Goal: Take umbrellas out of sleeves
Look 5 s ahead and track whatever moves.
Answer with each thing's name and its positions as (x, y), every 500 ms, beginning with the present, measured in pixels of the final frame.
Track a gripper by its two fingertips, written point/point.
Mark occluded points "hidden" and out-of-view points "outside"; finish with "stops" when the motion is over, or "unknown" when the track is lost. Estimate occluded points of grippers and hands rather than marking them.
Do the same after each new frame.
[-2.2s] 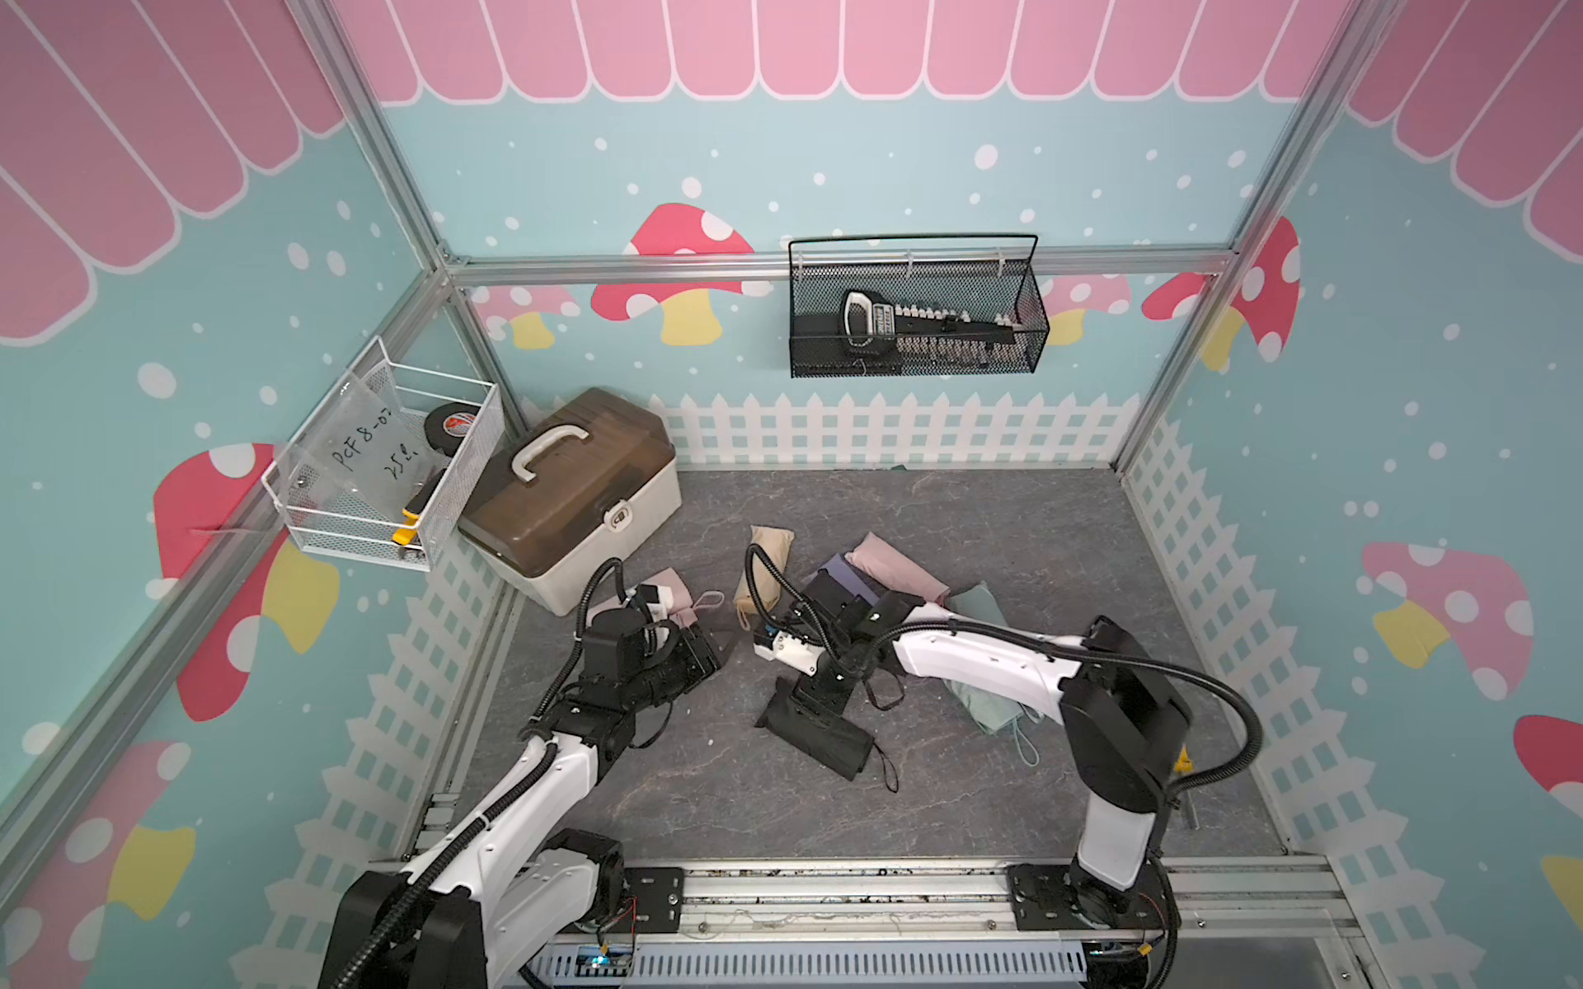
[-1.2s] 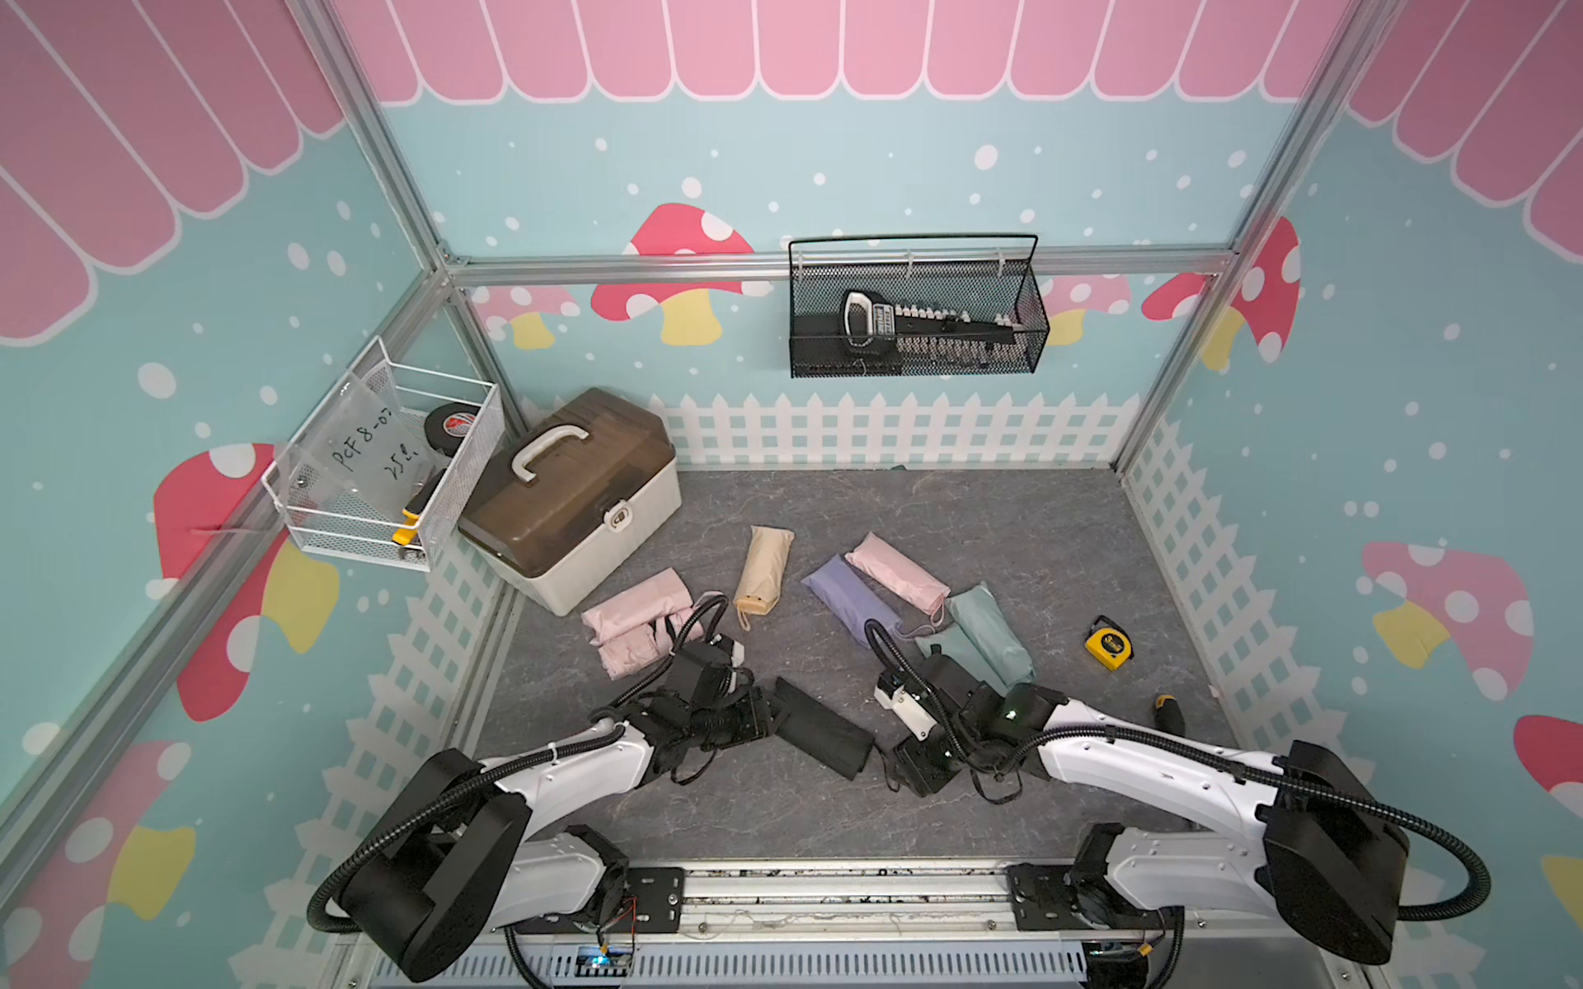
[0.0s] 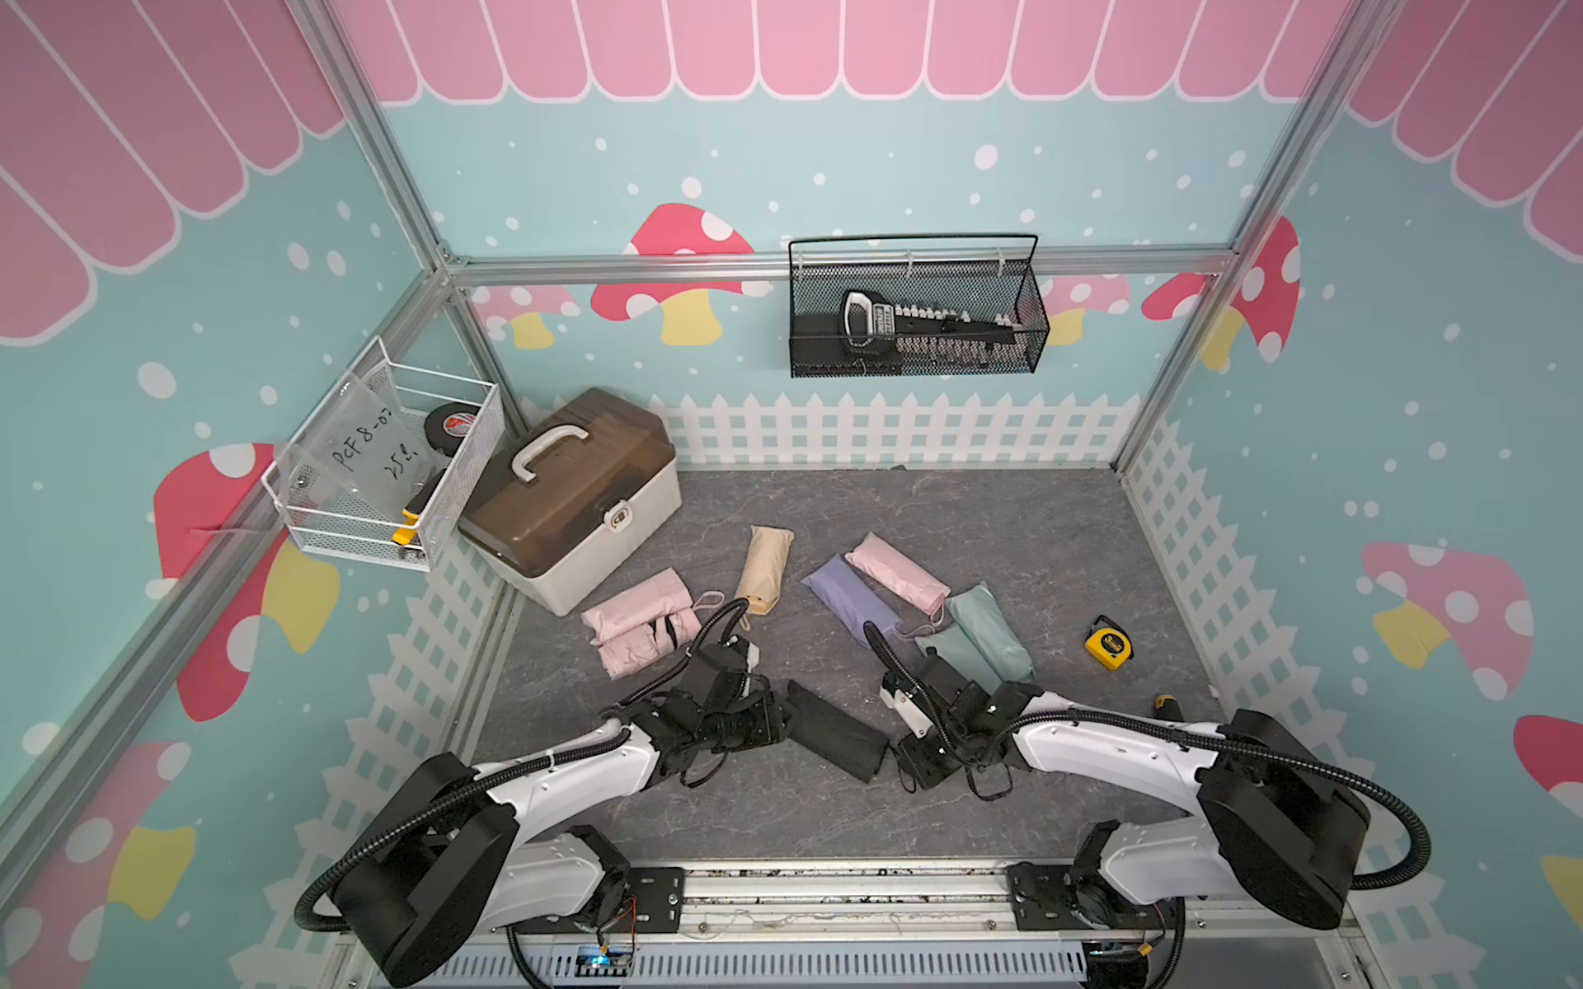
robot's left gripper: (773, 723)/(798, 718) (757, 708)/(782, 702) (746, 706)/(771, 699) (746, 706)/(771, 699) (746, 706)/(771, 700) (745, 719)/(770, 712) (759, 730)/(782, 724) (771, 724)/(794, 714) (776, 730)/(798, 718) (791, 732)/(801, 722) (792, 729)/(797, 725)

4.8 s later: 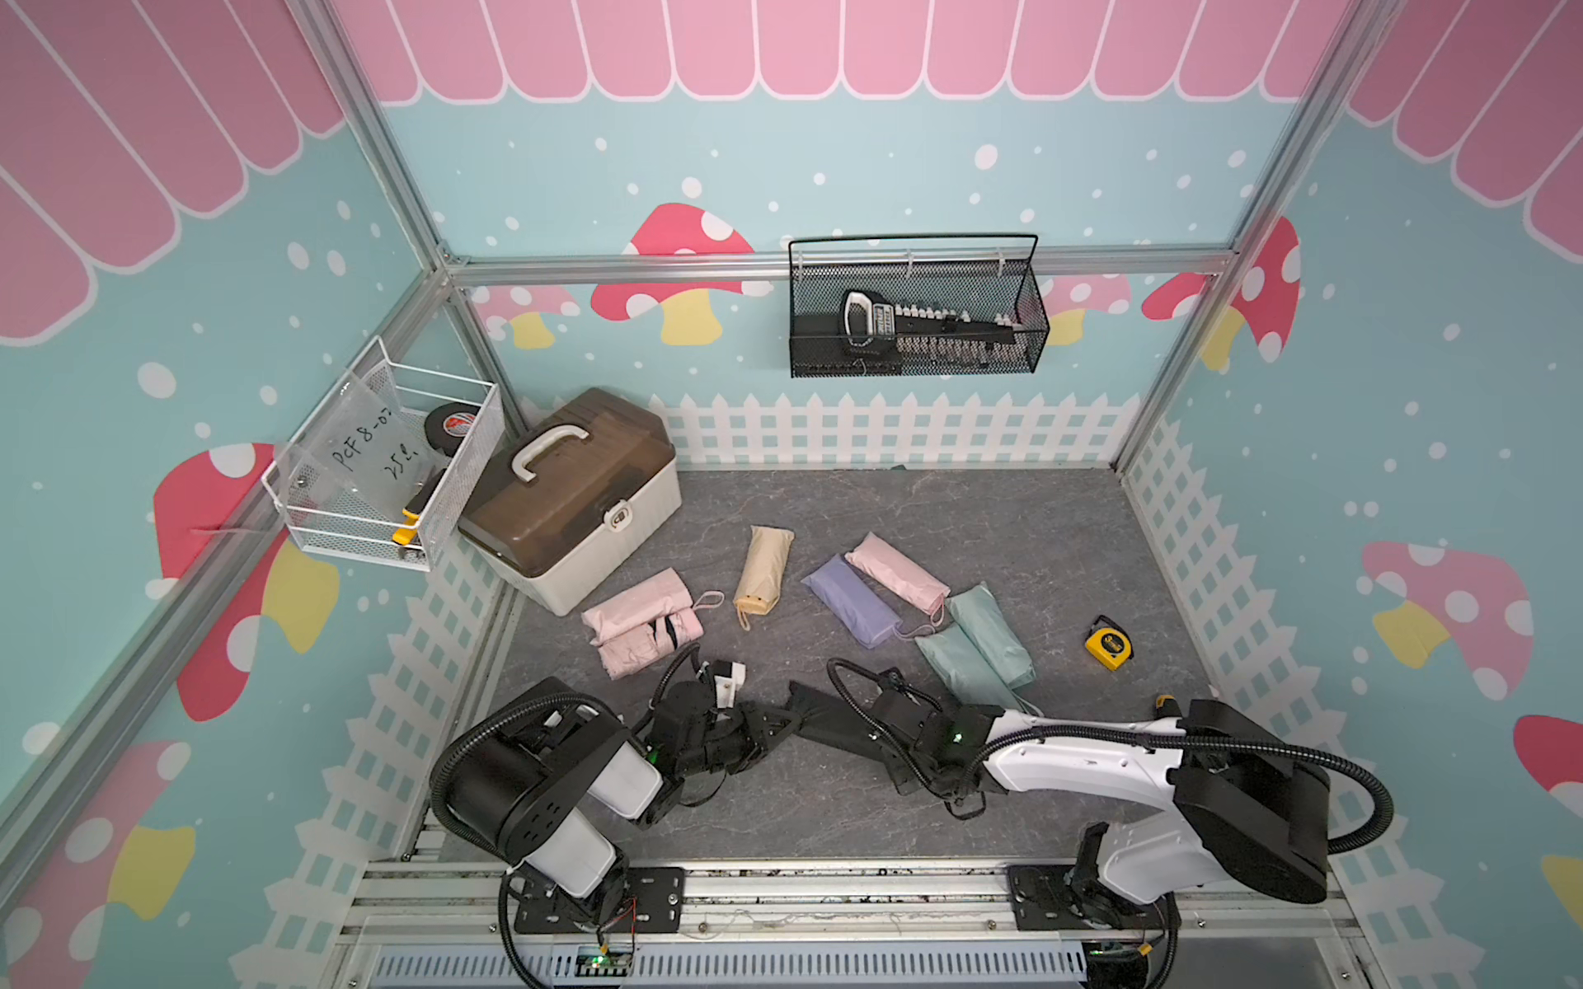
robot's left gripper: (795, 728)/(799, 723) (779, 701)/(781, 701) (759, 733)/(781, 721) (780, 744)/(801, 730) (792, 738)/(806, 729) (801, 721)/(803, 720) (769, 723)/(771, 722) (758, 716)/(784, 707) (794, 734)/(818, 722) (812, 730)/(814, 730) (793, 721)/(795, 721)
robot's right gripper: (907, 753)/(907, 752) (924, 749)/(925, 749) (942, 752)/(943, 752) (942, 752)/(943, 752) (942, 752)/(943, 752) (942, 752)/(943, 752) (951, 749)/(952, 749) stops

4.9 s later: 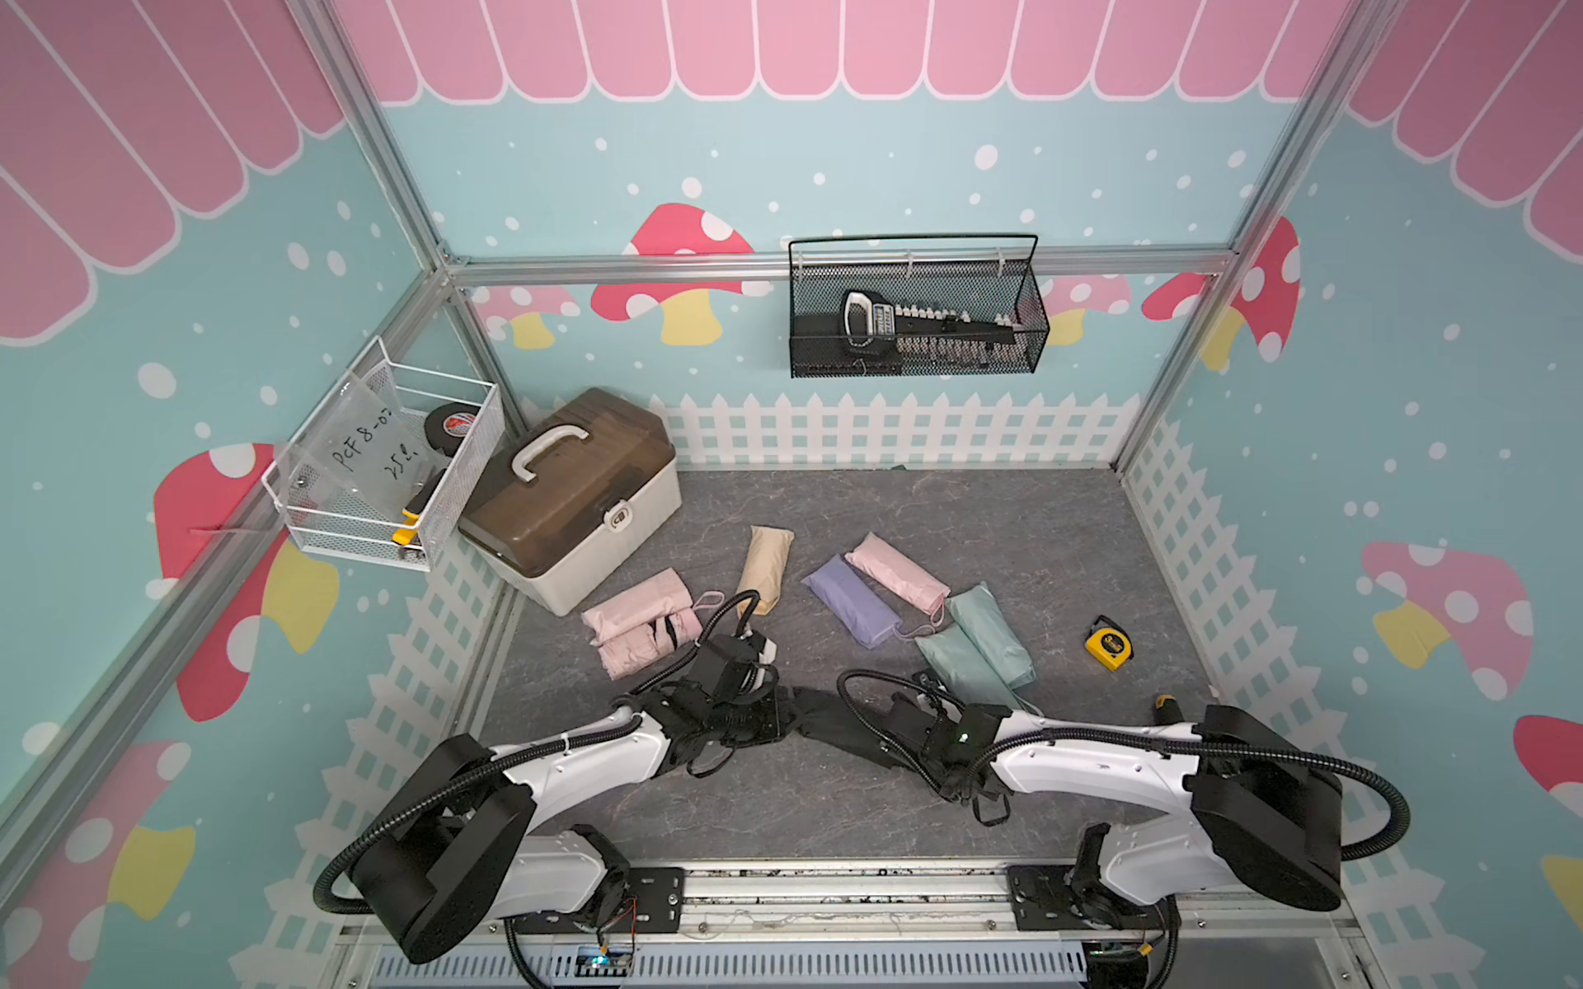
black folded umbrella: (856, 729) (857, 734) (859, 737) (867, 736) (882, 734) (899, 731) (915, 729) (918, 727) (918, 727) (917, 727) (897, 724)
black umbrella sleeve: (843, 727) (843, 732) (844, 734) (851, 732) (866, 728) (884, 724) (903, 719) (905, 715) (905, 715) (904, 715) (882, 710)
robot's left gripper: (800, 719)/(802, 719) (787, 733)/(790, 734) (783, 729)/(785, 729) (766, 723)/(768, 724) (748, 716)/(750, 717) (809, 708)/(844, 716) (838, 714)/(872, 717) (847, 697)/(879, 691) (868, 688)/(894, 675) (888, 685)/(889, 685) (848, 672)/(849, 671)
robot's right gripper: (956, 749)/(957, 749) (955, 748)/(955, 748) (960, 744)/(961, 744) (971, 739)/(973, 738) (1011, 756)/(1013, 756) (1012, 764)/(1013, 764) (1007, 763)/(1008, 763) stops

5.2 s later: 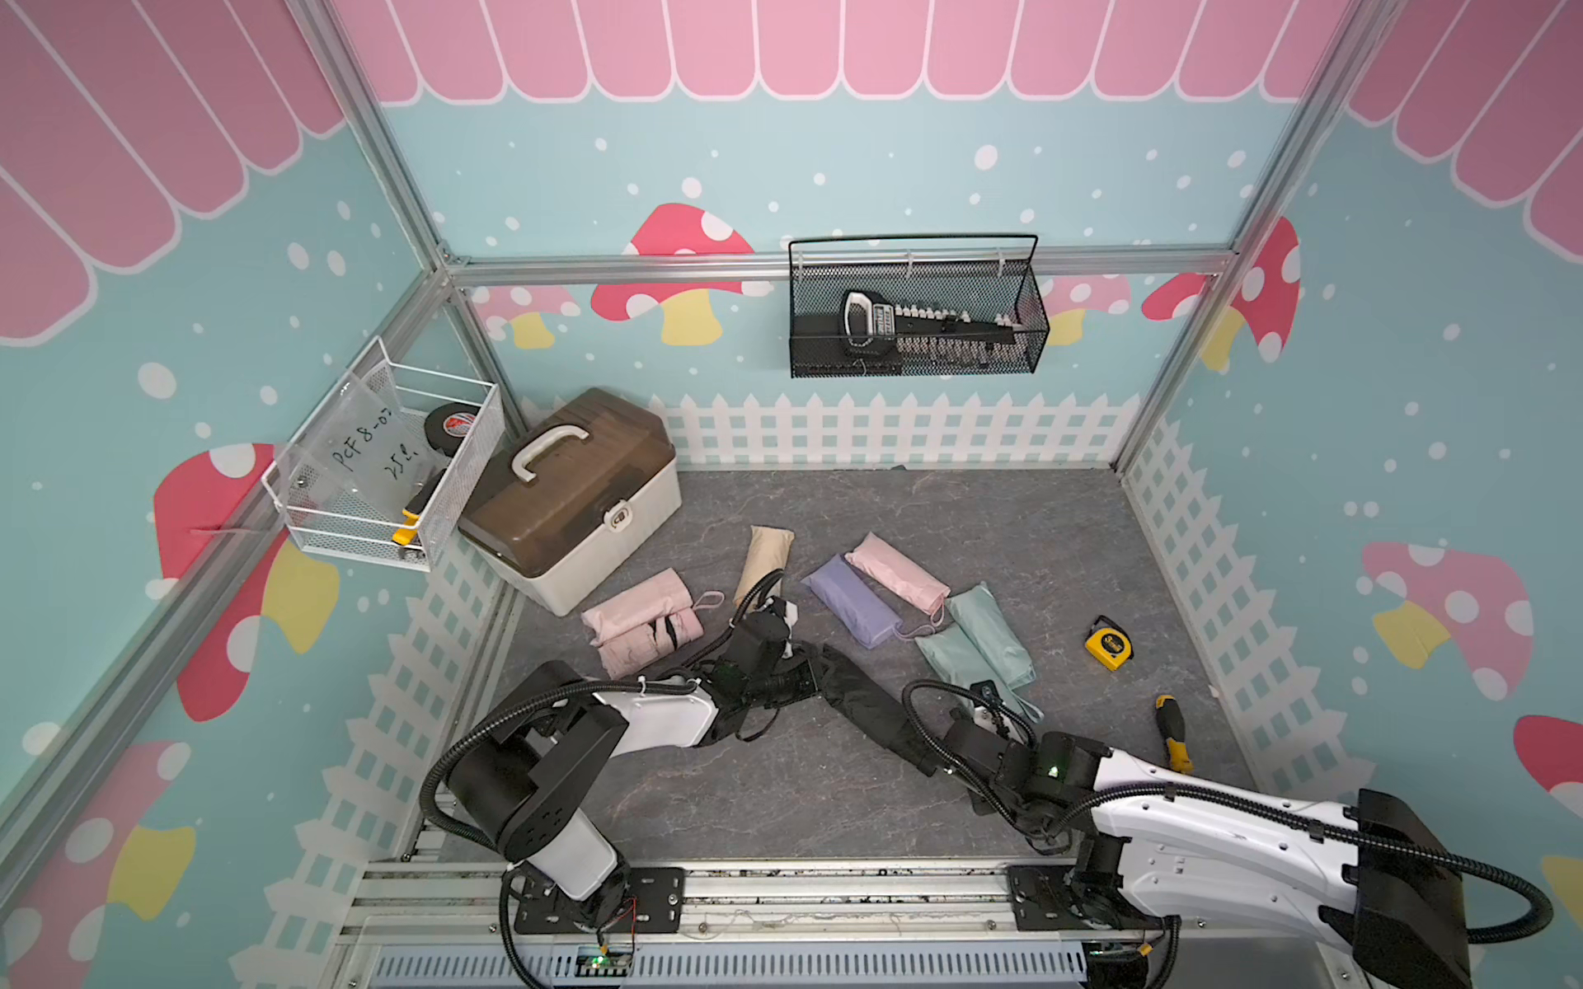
robot's left gripper: (831, 669)/(833, 668) (822, 684)/(824, 684) (815, 689)/(817, 691) (816, 683)/(818, 685) (815, 679)/(816, 681) (795, 669)/(797, 670) (790, 663)/(791, 665) (790, 655)/(791, 656) stops
robot's right gripper: (992, 766)/(993, 765) (988, 765)/(989, 765) (987, 760)/(989, 760) (1008, 758)/(1010, 758) (1007, 740)/(1008, 740) (1002, 749)/(1021, 745) (879, 769)/(922, 723) (864, 727)/(904, 681) (855, 740)/(889, 704) (859, 734)/(875, 718) (883, 773)/(900, 758)

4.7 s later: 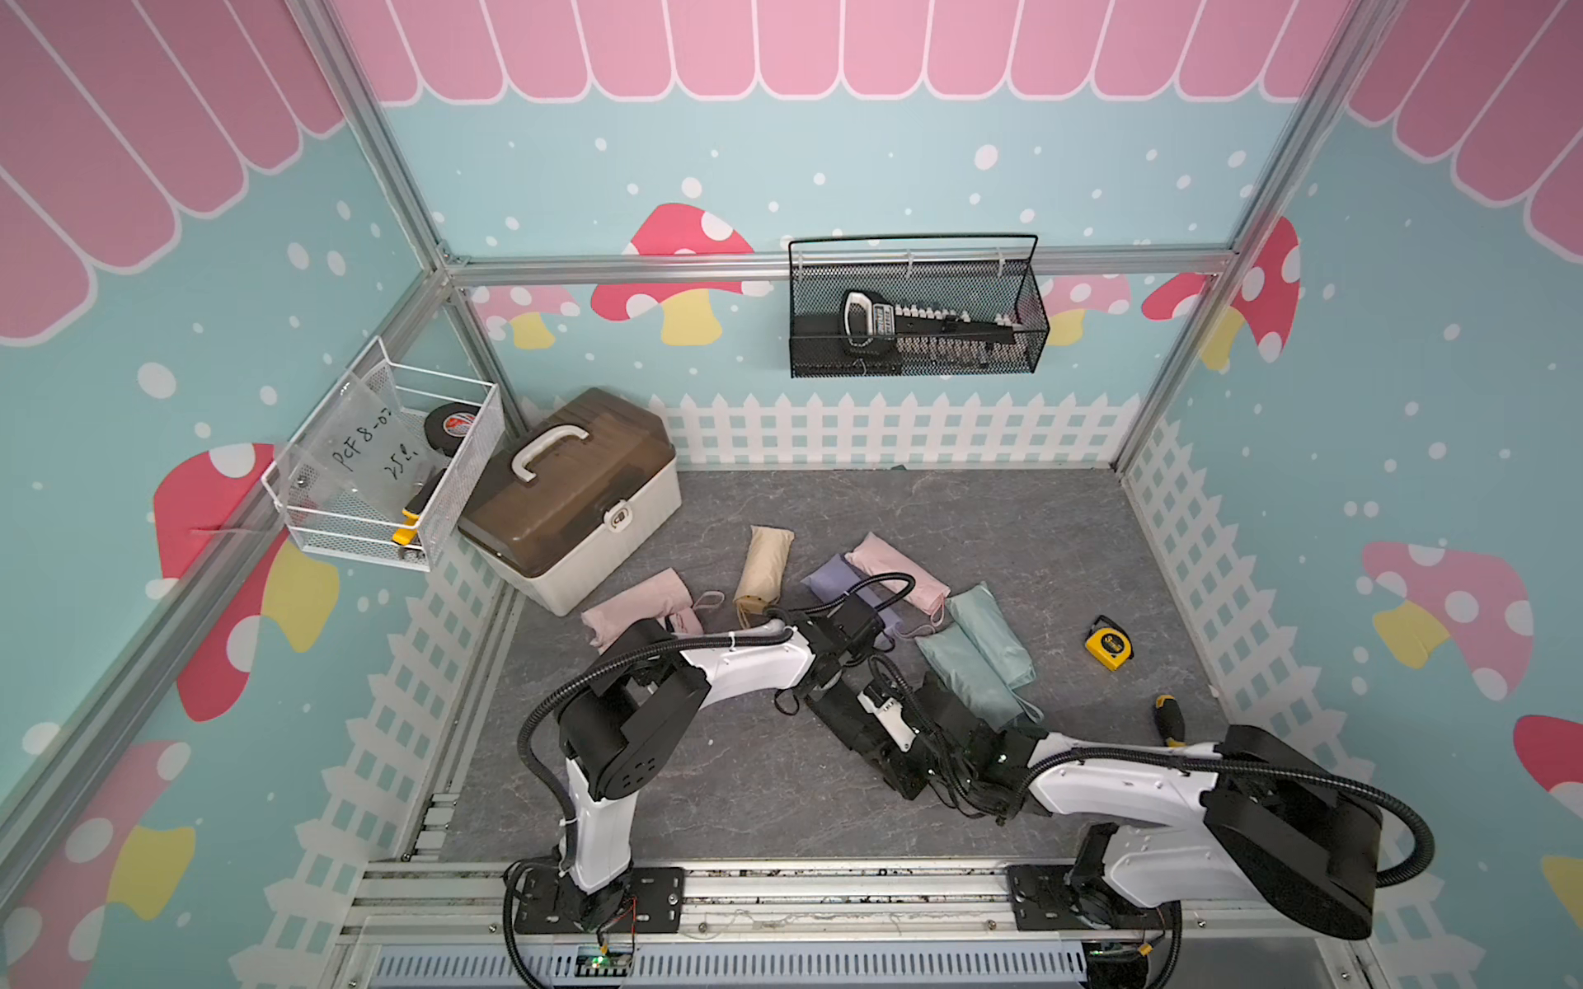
black folded umbrella: (866, 734) (886, 747) (885, 737) (884, 728) (882, 719) (873, 710) (885, 716) (897, 733) (908, 754) (911, 764) (919, 775)
black umbrella sleeve: (848, 715) (861, 719) (860, 709) (859, 698) (858, 687) (851, 682) (857, 682) (864, 697) (868, 722) (862, 725) (821, 723)
robot's left gripper: (797, 655)/(799, 656) (797, 650)/(798, 651) (800, 631)/(849, 652) (817, 666)/(834, 629) (843, 653)/(846, 619) (844, 654)/(848, 631) (851, 642)/(852, 641) (855, 640)/(857, 640) (847, 677)/(849, 679) (843, 690)/(844, 692) (801, 659)/(802, 662)
robot's right gripper: (867, 757)/(882, 741) (903, 788)/(920, 775) (922, 787)/(939, 775) (903, 765)/(920, 751) (890, 755)/(908, 741) (878, 743)/(895, 729) (883, 745)/(900, 730) (891, 750)/(907, 735) (898, 770)/(913, 754) (900, 787)/(913, 770) (920, 811)/(935, 796)

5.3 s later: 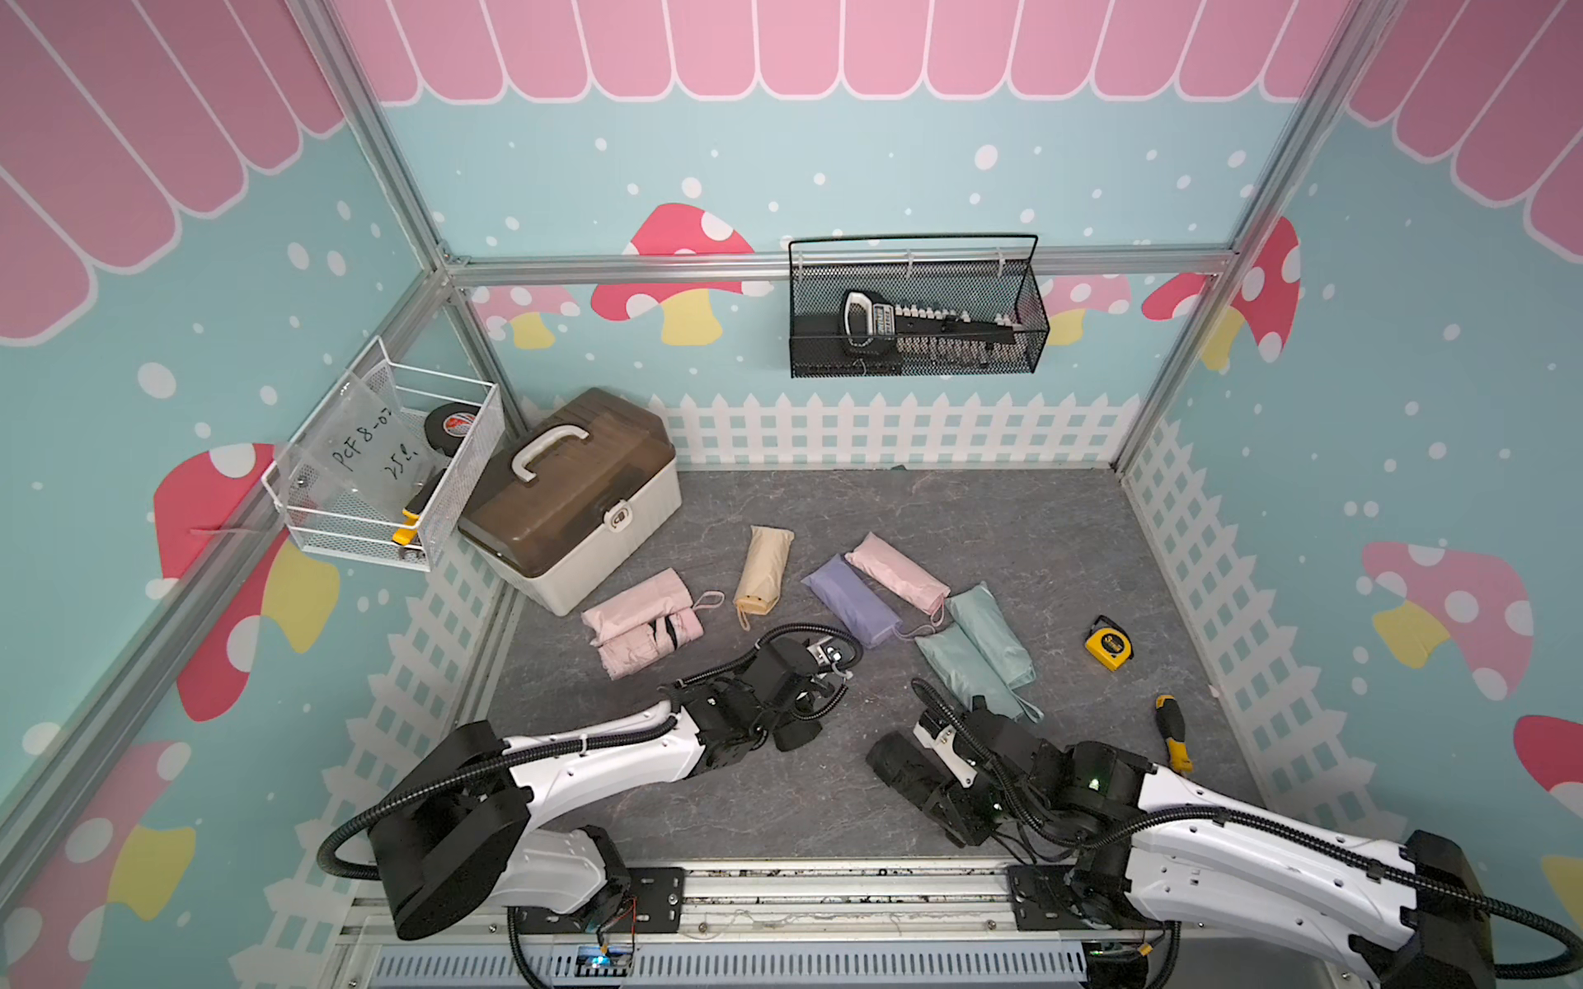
black folded umbrella: (925, 781) (918, 754) (898, 744) (873, 737) (831, 729) (777, 744) (716, 758) (697, 747) (682, 739) stops
black umbrella sleeve: (779, 719) (735, 687) (717, 686) (693, 685) (680, 685) stops
robot's left gripper: (791, 659)/(793, 661) (746, 635)/(748, 636) (704, 657)/(706, 656) (667, 662)/(669, 660) (630, 686)/(675, 642) (621, 671)/(670, 621) (589, 689)/(641, 635) (521, 665)/(570, 602) (514, 665)/(571, 604) (622, 632)/(680, 596) (727, 547)/(783, 532)
robot's right gripper: (927, 809)/(943, 795) (918, 778)/(935, 764) (896, 764)/(913, 750) (876, 760)/(892, 745) (834, 746)/(846, 726) (786, 762)/(790, 738) (730, 774)/(730, 750) (708, 758)/(708, 735) (701, 758)/(702, 705) (811, 698)/(843, 637) (899, 664)/(955, 634)

